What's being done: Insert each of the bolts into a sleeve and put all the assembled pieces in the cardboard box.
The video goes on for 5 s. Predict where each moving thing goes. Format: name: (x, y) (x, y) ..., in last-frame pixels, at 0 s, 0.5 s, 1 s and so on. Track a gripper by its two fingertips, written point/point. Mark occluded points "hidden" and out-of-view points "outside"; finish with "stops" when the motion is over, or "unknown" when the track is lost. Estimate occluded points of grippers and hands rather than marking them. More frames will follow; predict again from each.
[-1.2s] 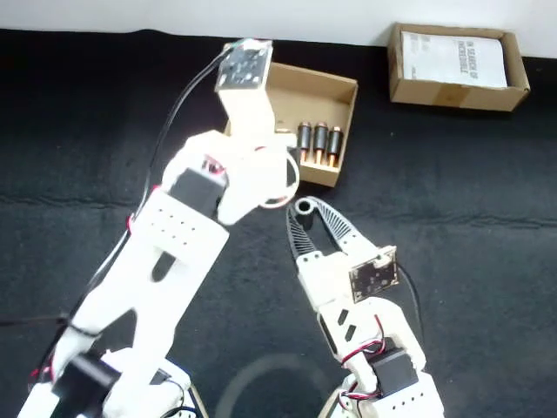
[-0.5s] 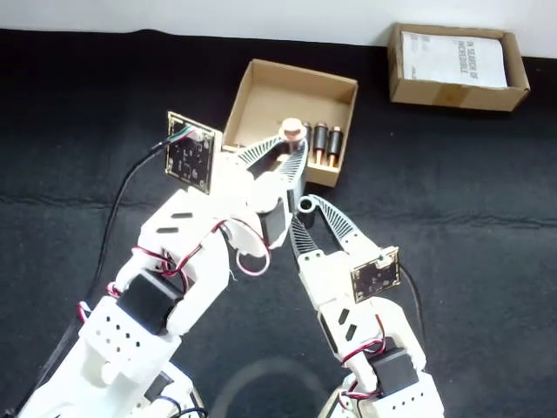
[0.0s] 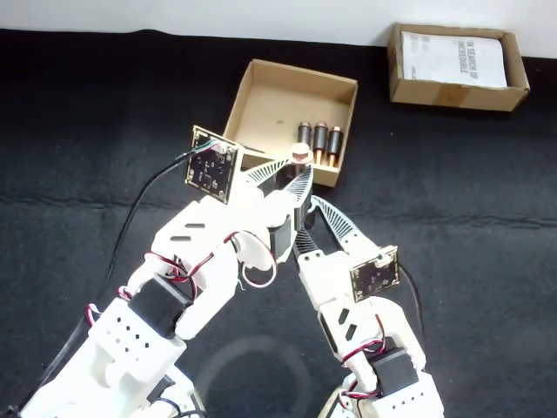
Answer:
copper bolt: (300, 161) (301, 165) (303, 171) (305, 191) (305, 211) (319, 212) (342, 197) (359, 183) hidden hidden hidden
black sleeve: (306, 212) (306, 213) (306, 214) (305, 216) (305, 217) (319, 217) (342, 203) (359, 189) hidden hidden hidden
left gripper: (292, 159)/(311, 165) (292, 163)/(312, 168) (294, 168)/(314, 173) (292, 182)/(317, 195) (276, 202)/(320, 222) (231, 215)/(250, 224) (186, 221)/(191, 223) (162, 224)/(167, 224) (162, 227)/(168, 227) stops
right gripper: (292, 205)/(312, 197) (292, 206)/(313, 197) (292, 207)/(314, 199) (292, 209)/(314, 200) (291, 209)/(313, 200) (304, 206)/(327, 199) (326, 190)/(351, 183) (337, 167)/(362, 161) (323, 146)/(346, 141) (310, 125)/(330, 121) (306, 144)/(328, 140)

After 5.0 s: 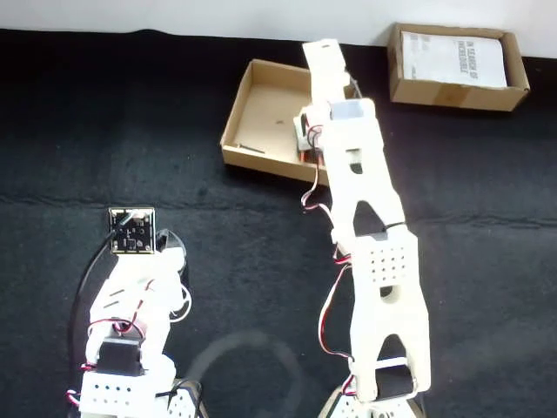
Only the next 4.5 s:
left gripper: (162, 230)/(168, 230) (162, 230)/(168, 230) (162, 231)/(168, 231) (162, 231)/(168, 231) (157, 244)/(163, 243) (133, 268)/(140, 267) (126, 284)/(133, 283) (148, 283)/(155, 283) (164, 285)/(171, 286) (164, 285)/(171, 286)
right gripper: (306, 144)/(328, 140) (346, 119)/(401, 91) (351, 164)/(393, 145) (355, 209)/(384, 199) (364, 263)/(384, 258) (386, 280)/(398, 280) (392, 290)/(403, 291) (392, 291)/(403, 291) (375, 292)/(386, 289) (362, 292)/(372, 287)

